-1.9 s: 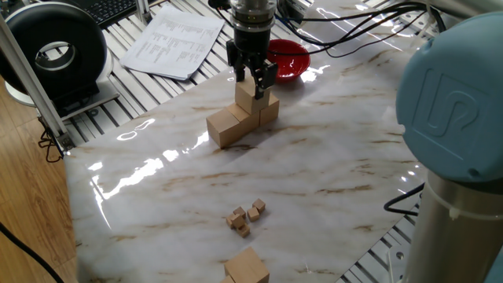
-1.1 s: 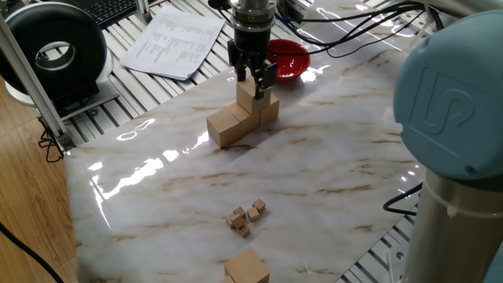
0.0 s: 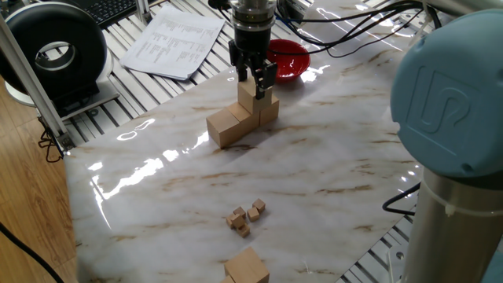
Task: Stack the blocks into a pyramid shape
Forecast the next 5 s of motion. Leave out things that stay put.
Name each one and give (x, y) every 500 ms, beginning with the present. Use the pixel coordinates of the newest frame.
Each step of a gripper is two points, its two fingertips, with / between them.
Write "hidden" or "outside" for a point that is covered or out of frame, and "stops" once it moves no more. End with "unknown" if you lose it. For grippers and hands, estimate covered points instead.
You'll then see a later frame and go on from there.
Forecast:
gripper: (257, 98)/(243, 87) (259, 98)/(242, 86) (260, 98)/(241, 84) (262, 98)/(240, 83) (263, 98)/(240, 82) (262, 98)/(239, 82) (263, 93)/(241, 75) (263, 84)/(253, 61) (243, 88)/(250, 68) (233, 89)/(233, 89) (241, 85)/(241, 85)

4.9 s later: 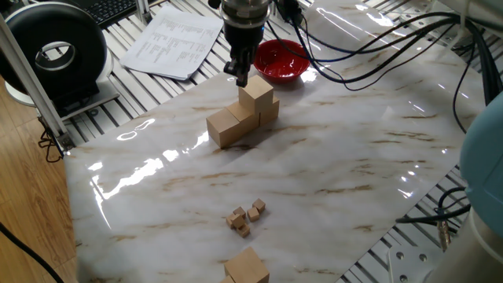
gripper: (240, 86)/(240, 85) (241, 85)/(242, 84) (235, 83)/(235, 83) (228, 84)/(228, 84) (220, 90)/(220, 89) (214, 93)/(214, 93) (206, 98)/(207, 98) (194, 113)/(194, 113) (185, 127)/(185, 127) (187, 137)/(187, 137) (191, 139)/(191, 138)

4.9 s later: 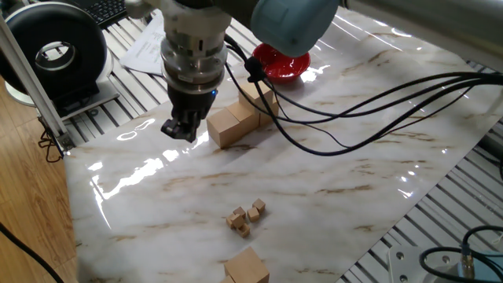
gripper: (189, 139)/(189, 139) (199, 138)/(200, 137) (194, 133)/(195, 132) (187, 141)/(187, 141) (187, 145)/(188, 145) (191, 150)/(192, 150) (204, 169)/(204, 168) (215, 188)/(216, 188) (226, 202)/(226, 201) (227, 211)/(227, 210) (228, 212)/(229, 211)

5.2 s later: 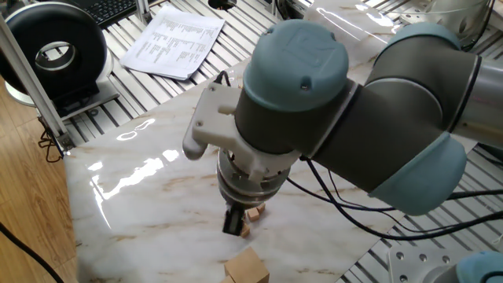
gripper: (235, 211)/(235, 210) (242, 219)/(242, 218) (236, 233)/(236, 233) (244, 250)/(244, 249) (255, 256)/(255, 255) (253, 251)/(253, 250) (263, 272)/(242, 244) (277, 280)/(241, 242) (276, 279)/(241, 241) outside/(242, 245) outside/(242, 246)

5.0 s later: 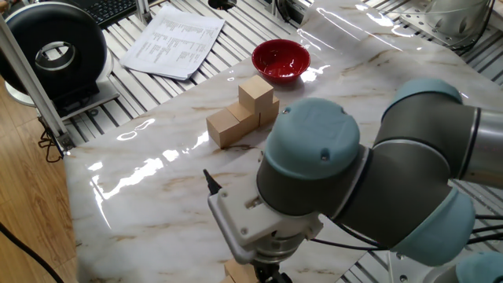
gripper: outside/(242, 246) (261, 281)/(239, 242) outside/(236, 243) outside/(242, 246) outside/(252, 251) outside/(246, 255) outside/(236, 257) outside/(236, 251) outside/(233, 249) outside/(231, 249) outside/(235, 255)

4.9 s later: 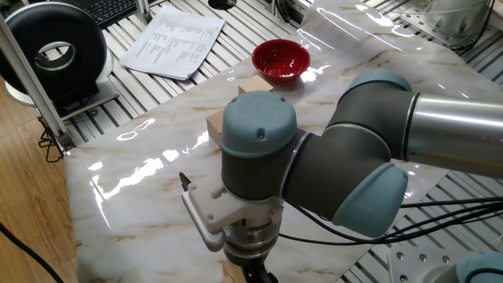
large wooden cube: (244, 270) (244, 270) (245, 270) (248, 269) (257, 265) (264, 261) (266, 253) (254, 244) (253, 245) (248, 236) (245, 220)
gripper: outside/(234, 253) outside/(234, 255) outside/(237, 265) (246, 281)/(240, 268) (250, 274)/(248, 267) (262, 263)/(262, 262) (264, 255)/(264, 254) (250, 243)/(250, 243) (247, 244)/(247, 243) (246, 241)/(246, 240) (239, 223)/(239, 222)

